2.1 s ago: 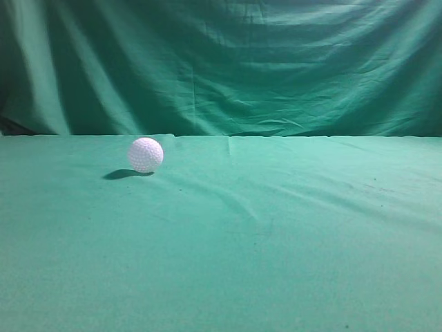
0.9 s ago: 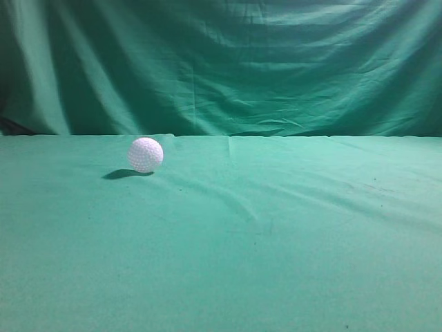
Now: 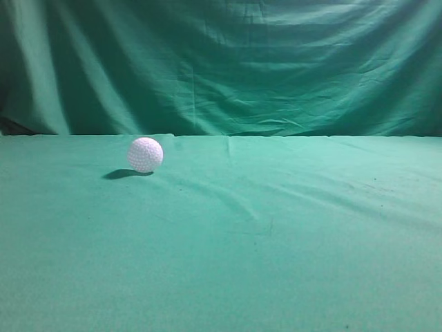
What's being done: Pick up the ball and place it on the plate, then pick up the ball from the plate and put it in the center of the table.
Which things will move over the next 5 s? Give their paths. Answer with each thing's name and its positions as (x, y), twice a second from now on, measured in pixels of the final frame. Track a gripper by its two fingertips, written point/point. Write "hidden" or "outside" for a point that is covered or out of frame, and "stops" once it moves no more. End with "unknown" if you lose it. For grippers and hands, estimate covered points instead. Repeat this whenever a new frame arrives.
left gripper: outside outside outside (131, 110)/(160, 109) (127, 135)/(165, 138) (123, 156)/(171, 163) outside outside outside outside outside

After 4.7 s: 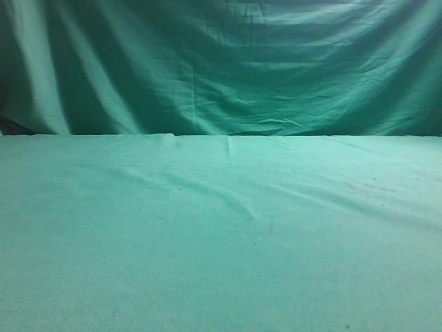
white dimpled ball: hidden hidden hidden hidden hidden hidden hidden (3, 280) (99, 268) (154, 232) (179, 205)
right gripper: outside outside outside outside outside outside outside outside outside (383, 10)/(402, 14) (186, 102)/(259, 108)

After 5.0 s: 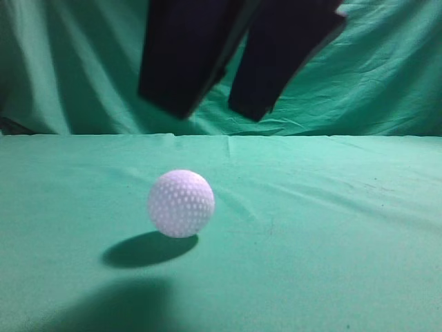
white dimpled ball: (181, 203) (175, 188) (175, 178) (174, 173) (164, 128) (153, 79) (145, 115) (137, 154) stops
right gripper: (169, 109)/(247, 116) (133, 154)/(221, 144) (136, 186)/(218, 173) (150, 197)/(201, 185) (144, 149)/(186, 143) (136, 93)/(172, 94) (126, 129)/(164, 127) (112, 159)/(163, 154) (138, 21)/(156, 23) outside outside

